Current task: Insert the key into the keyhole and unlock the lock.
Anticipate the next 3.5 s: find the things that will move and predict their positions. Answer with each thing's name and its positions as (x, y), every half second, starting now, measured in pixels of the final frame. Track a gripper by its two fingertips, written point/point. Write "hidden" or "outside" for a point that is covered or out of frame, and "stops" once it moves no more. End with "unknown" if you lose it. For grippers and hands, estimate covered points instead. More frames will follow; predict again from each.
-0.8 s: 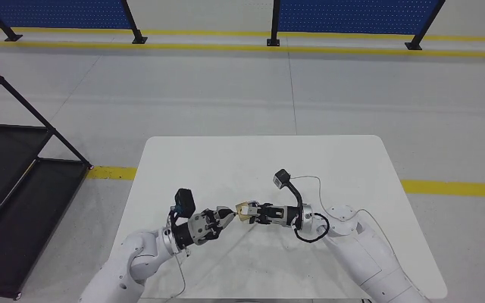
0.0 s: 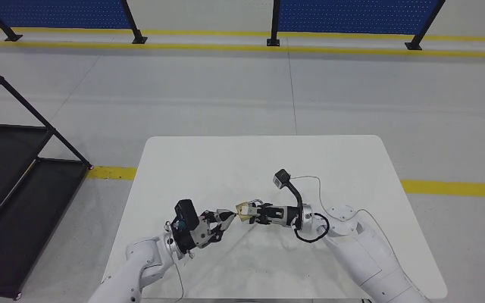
brass padlock: (249, 210) (249, 210) (254, 207) (264, 203) (274, 198) (279, 204) (279, 208) (276, 211)
small metal key: (236, 214) (236, 214) (242, 211) (252, 206) (262, 201) (269, 204) stops
robot's left gripper: (235, 213)/(235, 213) (235, 213)/(236, 213) (230, 210)/(233, 216) (167, 186)/(187, 221) stops
robot's right gripper: (241, 211)/(241, 211) (241, 211)/(241, 211) (241, 211)/(241, 211) (241, 211)/(241, 211) (266, 198)/(266, 199) (274, 205)/(275, 205) (274, 201)/(285, 205) (273, 185)/(308, 187)

